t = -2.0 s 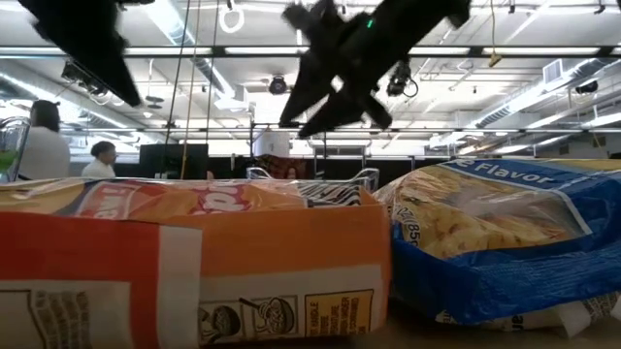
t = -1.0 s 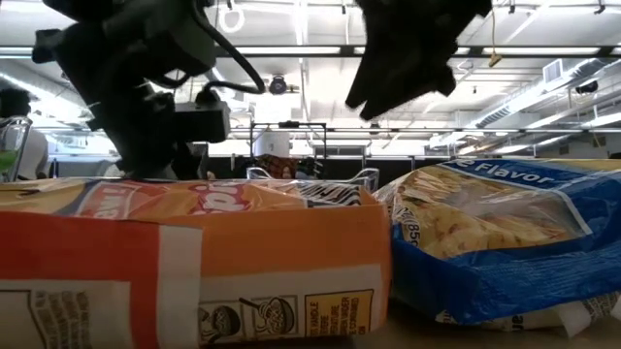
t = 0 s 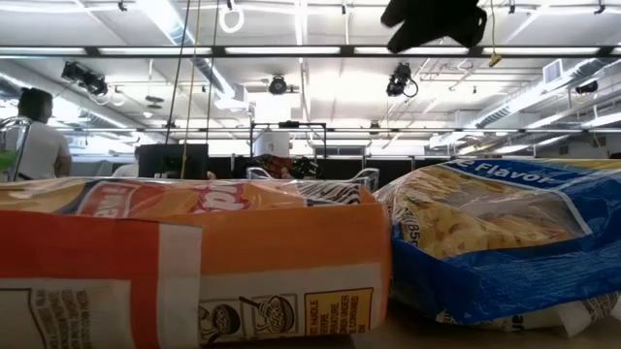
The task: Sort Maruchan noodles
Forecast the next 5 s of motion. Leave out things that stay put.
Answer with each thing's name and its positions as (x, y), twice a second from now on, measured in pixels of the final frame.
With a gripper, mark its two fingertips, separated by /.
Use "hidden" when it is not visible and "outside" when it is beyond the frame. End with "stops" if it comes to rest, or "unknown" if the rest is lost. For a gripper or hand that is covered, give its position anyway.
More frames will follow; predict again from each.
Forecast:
green and pink ramen packet: hidden hidden hidden hidden hidden (590, 155) (458, 35) hidden hidden hidden hidden
robot's right gripper: (384, 29)/(390, 53) (326, 58)/(343, 89) (409, 106)/(419, 117) (557, 161)/(557, 151) outside (619, 170)/(619, 170) outside outside outside outside outside

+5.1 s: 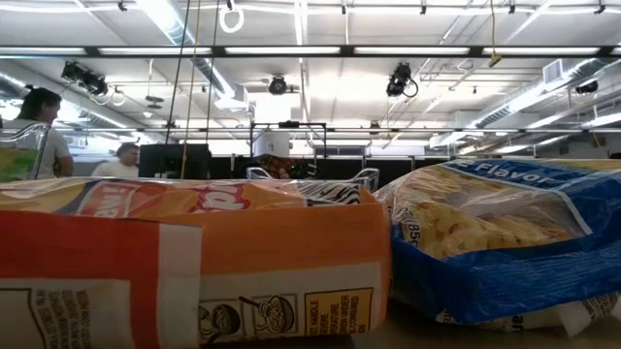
robot's left gripper: outside outside outside outside outside outside (164, 91)/(172, 64) (199, 196)/(222, 176) (207, 232)/(231, 211) (228, 228)/(231, 225) (249, 129)/(249, 129)
robot's right gripper: outside outside outside outside outside outside outside outside outside/(416, 21) outside/(418, 3) outside

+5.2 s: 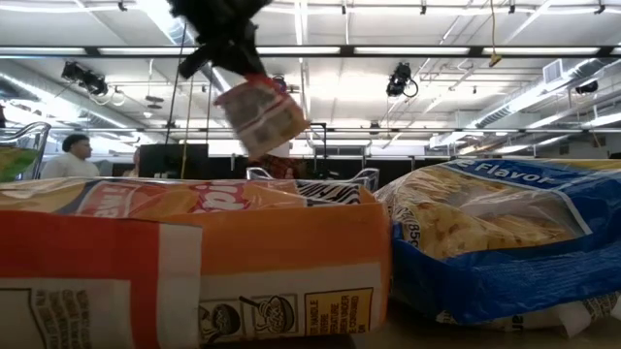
orange ramen packet: (261, 116) (261, 151) (262, 186) (262, 193) (262, 193) (262, 193) (262, 193) (262, 193) hidden (262, 193) (262, 193)
orange ramen packet: (184, 264) (184, 264) (184, 264) (184, 264) (184, 264) (184, 264) (184, 264) (192, 265) (219, 227) (332, 41) (307, 118)
robot's left gripper: (268, 85)/(268, 85) (276, 138)/(276, 138) (262, 179)/(263, 179) (249, 140)/(258, 137) (213, 27)/outside outside outside outside/(89, 230) (141, 182)/(145, 179) (302, 28)/(303, 27) (290, 127)/(290, 127)
robot's right gripper: outside outside outside/(419, 4) outside outside outside outside outside outside outside outside

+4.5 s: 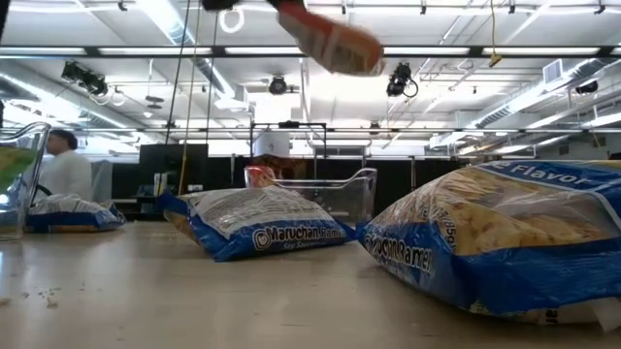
orange ramen packet: (332, 41) (307, 118) (288, 171) (280, 189) stops
robot's left gripper: (302, 28)/(303, 27) (290, 127)/(290, 127) (281, 161)/(282, 161) (267, 164)/(273, 165) (273, 115)/(285, 115) outside outside outside (292, 130)/(307, 116) (326, 208)/(347, 186) (343, 237)/(370, 213)
robot's right gripper: outside outside outside outside (485, 50)/(479, 61) (560, 195)/(553, 189) (438, 207)/(450, 211) (414, 160)/(423, 163) (449, 225)/(448, 222) (435, 163)/(434, 172) (435, 127)/(435, 140)

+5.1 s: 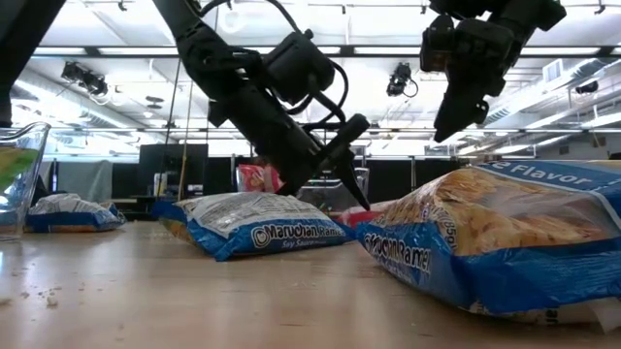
orange ramen packet: (380, 217) (380, 212) (351, 137) (311, 169) (303, 186) stops
robot's left gripper: (343, 237)/(370, 214) (354, 221)/(355, 220) (343, 90)/(343, 90) (300, 141)/(300, 141) (297, 166)/(298, 166) (298, 165)/(308, 163) (287, 100)/(301, 94) (241, 28)/(253, 18) (244, 10)/outside outside outside
robot's right gripper: (435, 127)/(436, 140) (442, 115)/(444, 130) (462, 94)/(465, 113) (468, 92)/(471, 112) (468, 102)/(473, 120) (461, 155)/(478, 155) (465, 203)/(484, 201) (456, 211)/(475, 210) (459, 196)/(476, 206) (556, 153)/(551, 163) (565, 225)/(538, 225)

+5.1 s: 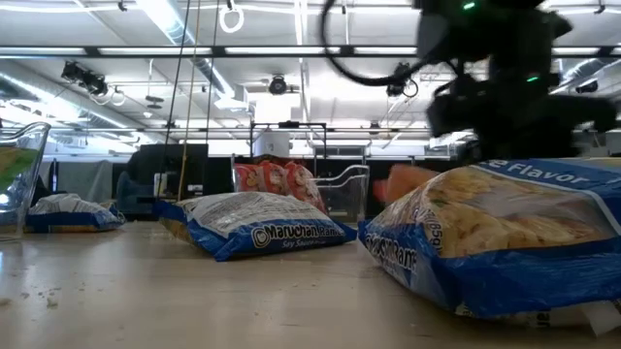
orange ramen packet: (439, 194) (398, 216) (398, 216) (402, 216) (393, 202) (370, 142) (344, 143) (321, 167) (329, 190) (335, 200) (335, 200)
robot's left gripper: outside (250, 3)/outside (343, 120)/(351, 93) (379, 236)/(398, 215) (386, 233)/(387, 232) (347, 115)/(347, 115) (319, 92)/(319, 92) (314, 150)/(314, 150) (312, 153)/(316, 154) (304, 160)/(318, 156) (287, 134)/(300, 130)
robot's right gripper: (516, 227)/(496, 225) (404, 82)/(403, 90) outside outside outside outside outside outside outside outside outside/(479, 6)

